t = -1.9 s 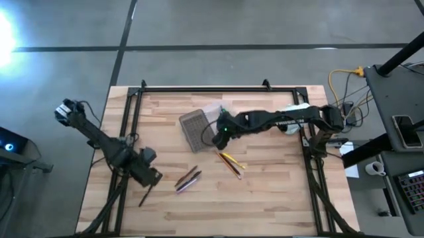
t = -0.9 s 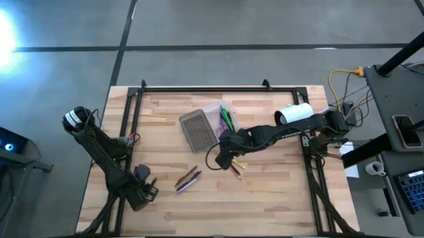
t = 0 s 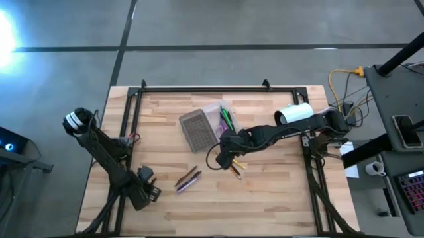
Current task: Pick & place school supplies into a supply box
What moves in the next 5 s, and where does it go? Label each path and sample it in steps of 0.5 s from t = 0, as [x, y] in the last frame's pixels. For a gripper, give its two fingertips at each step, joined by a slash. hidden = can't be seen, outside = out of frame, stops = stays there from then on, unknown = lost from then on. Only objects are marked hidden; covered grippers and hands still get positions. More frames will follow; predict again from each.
slim black pen: [148, 192] [169, 174] [189, 151] [212, 119] [219, 117] [218, 118] stops
yellow mechanical pencil: [233, 160] [233, 160] [233, 160] [233, 160] [233, 160] [233, 160] [233, 160] hidden [236, 159] [235, 155] [230, 137]
orange pencil: [228, 165] [228, 165] [228, 165] [228, 165] [228, 165] [228, 165] [228, 165] [223, 168] [221, 169] stops
robot's left gripper: [147, 189]/[149, 191] [161, 185]/[161, 185] [191, 145]/[191, 145] [214, 117]/[215, 116] [218, 113]/[220, 112] [210, 129]/[213, 132] [185, 145]/[186, 146] [180, 143]/[181, 144] [184, 143]/[186, 144] [188, 144]/[190, 145] [187, 144]/[189, 145]
robot's right gripper: [222, 154]/[227, 149] [231, 145]/[235, 140] [247, 136]/[252, 133] [249, 138]/[253, 135] [250, 140]/[255, 137] [245, 162]/[248, 157] [234, 170]/[237, 166] [231, 169]/[234, 165] [235, 161]/[238, 157] [234, 163]/[237, 159] [235, 158]/[235, 158]

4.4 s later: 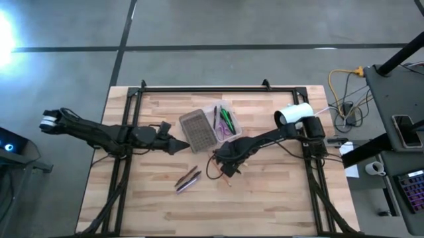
yellow mechanical pencil: [237, 159] [231, 141] [226, 123] [220, 125] stops
gray-brown pen: [186, 176] [186, 176] [186, 176] [186, 176] [186, 176] hidden hidden hidden hidden [222, 118] [226, 120]
robot's left gripper: [188, 144]/[190, 145] [188, 144]/[189, 145] [182, 151]/[184, 153] [179, 158]/[181, 160] [176, 168]/[180, 170] [181, 172]/[185, 175] [187, 172]/[190, 176] [185, 173]/[186, 175] [193, 172]/[193, 172] [223, 120]/[223, 120] [223, 117]/[224, 116]
robot's right gripper: [234, 163]/[236, 160] [236, 158]/[236, 158] [226, 133]/[227, 133] [218, 124]/[222, 122] [229, 130]/[235, 123] [233, 140]/[239, 133] [237, 144]/[243, 136] [238, 144]/[244, 136] [249, 140]/[257, 133] [251, 141]/[260, 137] [252, 144]/[261, 139]

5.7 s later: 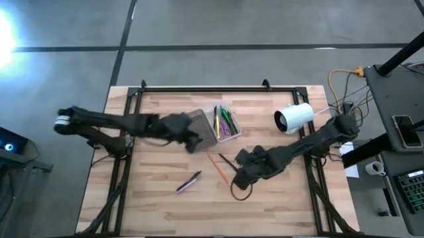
black mechanical pencil: [230, 164] [230, 164] [230, 164] [228, 149] [227, 127] [229, 123] stops
thick black pen: [189, 181] [189, 181] [189, 181] [189, 181] [189, 181] [189, 181] [189, 181] [189, 181] [189, 181] [188, 180] [202, 154]
robot's left gripper: [199, 136]/[202, 139] [185, 143]/[188, 145] [187, 140]/[189, 142] [187, 141]/[189, 143] [187, 158]/[189, 161] [182, 174]/[185, 178] [185, 178]/[188, 182] [190, 175]/[193, 178] [191, 176]/[194, 179] [189, 177]/[191, 179] [198, 177]/[198, 177]
robot's right gripper: [238, 171]/[244, 163] [232, 173]/[237, 166] [232, 168]/[235, 164] [232, 157]/[232, 157] [228, 128]/[230, 127] [226, 132]/[233, 126] [238, 146]/[245, 139] [239, 152]/[245, 144] [239, 153]/[245, 146] [239, 153]/[245, 146] [240, 146]/[246, 141]

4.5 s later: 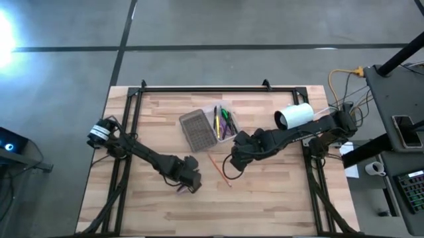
thick black pen: [188, 180] [202, 154] [216, 127] [222, 119] [223, 122] [224, 124] stops
lavender pen: [189, 186] [189, 186] [189, 186] [189, 186] [189, 186] [189, 186] hidden hidden hidden [209, 151] [217, 129]
robot's left gripper: [189, 177]/[191, 179] [198, 177]/[198, 177] [220, 128]/[220, 128] [223, 119]/[225, 119] [211, 124]/[214, 127] [185, 167]/[186, 172] [188, 180]/[190, 185] [190, 185]/[192, 191] [191, 183]/[191, 183] [218, 149]/[218, 149] [221, 116]/[221, 116]
robot's right gripper: [239, 153]/[245, 146] [240, 146]/[246, 141] [245, 133]/[252, 130] [245, 134]/[252, 131] [248, 148]/[254, 143] [237, 166]/[241, 160] [235, 168]/[239, 162] [237, 172]/[241, 166] [239, 170]/[243, 164] [248, 145]/[254, 142] [247, 144]/[253, 141]

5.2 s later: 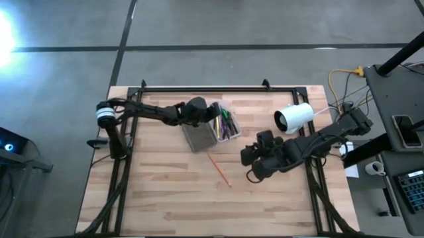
orange pencil: [220, 170] [220, 170] [220, 170] [220, 170] [220, 170] [220, 170] [220, 170] [220, 170] [225, 167] [228, 154] [228, 133]
robot's left gripper: [219, 115]/[220, 114] [217, 113]/[219, 112] [199, 133]/[201, 135] [186, 138]/[187, 139] [184, 138]/[186, 139] [184, 139]/[185, 140] [183, 141]/[185, 142] [180, 142]/[181, 144] stops
robot's right gripper: [246, 146]/[253, 144] [239, 146]/[246, 143] [232, 139]/[236, 135] [224, 137]/[228, 135] [217, 127]/[221, 125] [221, 135]/[223, 132] [218, 165]/[223, 161] [215, 171]/[220, 166] [220, 167]/[222, 165] [231, 159]/[231, 159] [229, 124]/[229, 124]

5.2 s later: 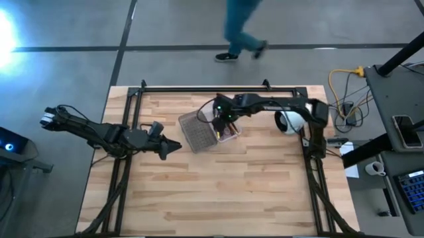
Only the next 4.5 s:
orange pencil: [227, 123] [223, 117] [223, 114] [223, 114] [223, 113] [222, 113] [222, 117] stops
robot's left gripper: [180, 145]/[182, 146] [181, 145]/[182, 147] [181, 145]/[182, 147] [181, 145]/[182, 147] [181, 145]/[182, 147] [181, 145]/[182, 146] [181, 143]/[182, 144] [178, 144]/[180, 145] [175, 153]/[177, 153] [176, 147]/[178, 146]
robot's right gripper: [224, 119]/[224, 119] [220, 114]/[220, 113] [216, 117]/[220, 113] [220, 111]/[224, 108] [221, 114]/[225, 111] [220, 119]/[222, 117] [218, 122]/[220, 121] [224, 113]/[227, 110] [237, 124]/[239, 123] [240, 112]/[242, 112]

